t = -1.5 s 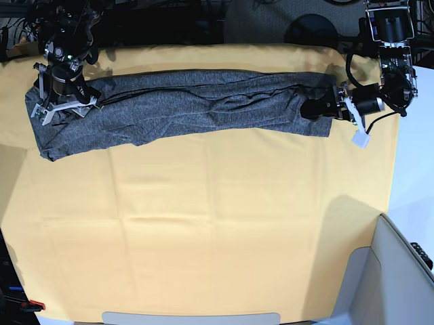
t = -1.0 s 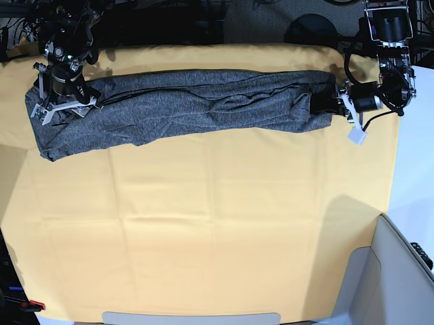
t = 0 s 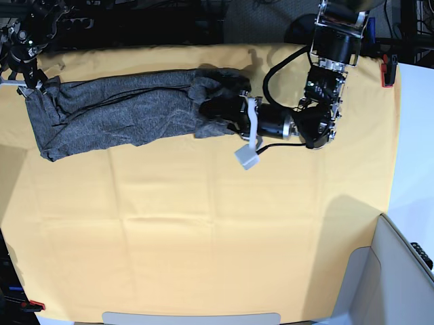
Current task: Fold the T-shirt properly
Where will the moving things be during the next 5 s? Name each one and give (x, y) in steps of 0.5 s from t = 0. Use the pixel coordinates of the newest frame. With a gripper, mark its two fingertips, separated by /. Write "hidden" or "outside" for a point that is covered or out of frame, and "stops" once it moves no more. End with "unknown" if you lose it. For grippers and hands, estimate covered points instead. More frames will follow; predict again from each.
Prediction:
robot's left gripper: (210, 110)/(209, 108) (170, 116)/(169, 115) (177, 118)/(174, 114) (167, 125)/(157, 110) (141, 121)/(134, 109) (208, 172)/(200, 161) (219, 122)/(218, 122) (206, 115)/(205, 114) (166, 108)/(165, 108) (157, 124)/(156, 123) (200, 117)/(199, 116)
robot's right gripper: (29, 90)/(15, 71) (21, 84)/(8, 65) (23, 84)/(11, 64) (27, 80)/(15, 60) (29, 79)/(17, 59) (39, 79)/(28, 59) (40, 82)/(29, 62) (40, 81)/(29, 62) (41, 82)/(29, 62) (48, 83)/(36, 64) (48, 84)/(36, 64)

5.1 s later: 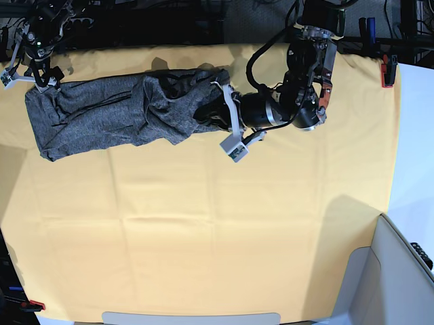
robot's left gripper: (196, 115)/(195, 115) (158, 85)/(158, 84) (162, 111)/(162, 111) (158, 111)/(158, 111) (120, 93)/(119, 92) (134, 105)/(134, 104) (207, 133)/(202, 129) (243, 114)/(234, 107) (247, 106)/(238, 99) stops
robot's right gripper: (48, 84)/(36, 64) (48, 83)/(37, 64) (48, 83)/(36, 63) (48, 82)/(36, 62) (48, 81)/(36, 62) (33, 94)/(18, 76) (24, 119)/outside (26, 122)/(7, 115) (51, 137)/(31, 134) (66, 140)/(47, 136) (75, 128)/(58, 125)

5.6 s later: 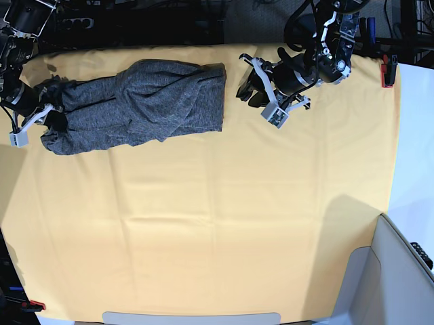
dark grey T-shirt: (130, 106) (155, 104) (179, 104) (180, 104) (181, 104) (183, 103) (184, 103) (184, 103) (185, 103) (187, 102) (189, 100)
robot's left gripper: (247, 103)/(238, 96) (259, 99)/(249, 93) (281, 102)/(271, 97) (280, 102)/(270, 96) (280, 103)/(270, 97) (279, 103)/(270, 98) (280, 107)/(270, 101) stops
robot's right gripper: (70, 120)/(68, 120) (107, 124)/(105, 125) (187, 120)/(184, 121) (204, 107)/(201, 109) (214, 104)/(211, 106) (227, 100)/(210, 115) (261, 100)/(248, 122) (159, 153)/(158, 153) (153, 129)/(153, 130) (225, 77)/(225, 78) (178, 141)/(176, 142)

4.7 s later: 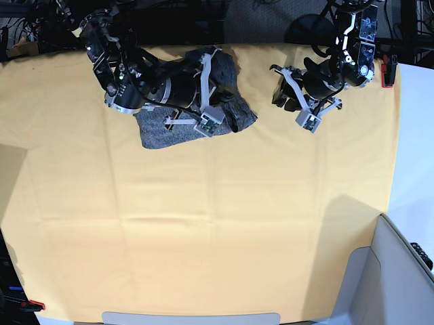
dark grey T-shirt: (189, 100) (189, 100) (189, 100) (189, 100) (189, 100) (189, 100) (183, 97) (183, 97) (187, 97) (196, 103) (196, 109)
robot's left gripper: (282, 107)/(272, 102) (282, 97)/(271, 90) (275, 91)/(261, 81) (271, 93)/(257, 82) (272, 91)/(258, 80) (250, 86)/(237, 77) (224, 73)/(213, 64) (222, 71)/(211, 64) (218, 81)/(216, 79) (227, 126)/(225, 126) (199, 138)/(197, 137)
robot's right gripper: (228, 88)/(228, 88) (147, 146)/(131, 147) (135, 133)/(120, 131) (154, 141)/(143, 139) (168, 139)/(157, 137) (165, 139)/(159, 138) (166, 139)/(158, 137) (168, 139)/(161, 138) (168, 130)/(165, 130) (171, 106)/(167, 107) (187, 97)/(184, 97)

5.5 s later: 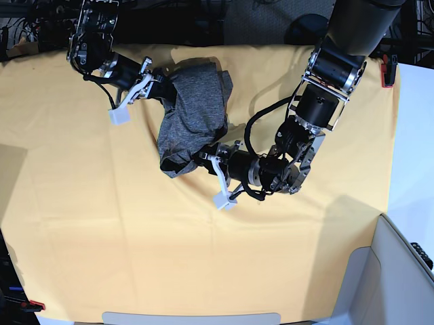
dark grey T-shirt: (194, 115) (187, 117) (189, 114) (187, 112) (186, 110) (186, 109) (186, 110) (189, 110) stops
robot's left gripper: (196, 156)/(193, 155) (196, 159)/(194, 158) (201, 164)/(190, 161) (222, 206)/(212, 205) (231, 156)/(230, 155) (216, 111)/(216, 110) (205, 121)/(205, 120) (223, 143)/(222, 143) (250, 154)/(249, 154) (262, 120)/(261, 119) (263, 99)/(263, 98)
robot's right gripper: (183, 96)/(180, 96) (167, 96)/(164, 95) (168, 87)/(159, 84) (125, 91)/(113, 89) (133, 126)/(129, 127) (186, 118)/(185, 118) (180, 100)/(179, 100) (184, 94)/(183, 95) (192, 102)/(191, 102) (118, 120)/(117, 120) (129, 90)/(128, 90)

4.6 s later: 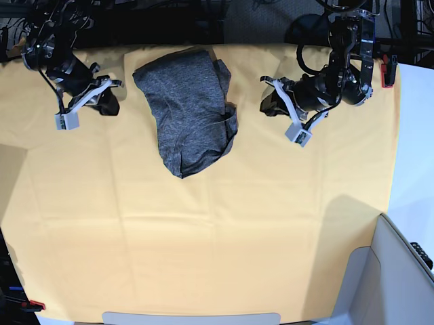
robot's left gripper: (262, 111)/(261, 111) (265, 99)/(264, 98) (265, 94)/(264, 94) (269, 94)/(268, 94) (268, 94)/(267, 94) (266, 97)/(266, 96) (267, 97)/(266, 96) (274, 87)/(273, 86) (292, 2)/(291, 2) (283, 6)/(282, 6) (257, 11)/(256, 11)
robot's right gripper: (117, 111)/(116, 111) (137, 90)/(136, 90) (171, 73)/(170, 74) (179, 65)/(178, 65) (136, 71)/(135, 71) (175, 88)/(174, 88) (143, 75)/(142, 75) (113, 78)/(113, 78) outside outside outside

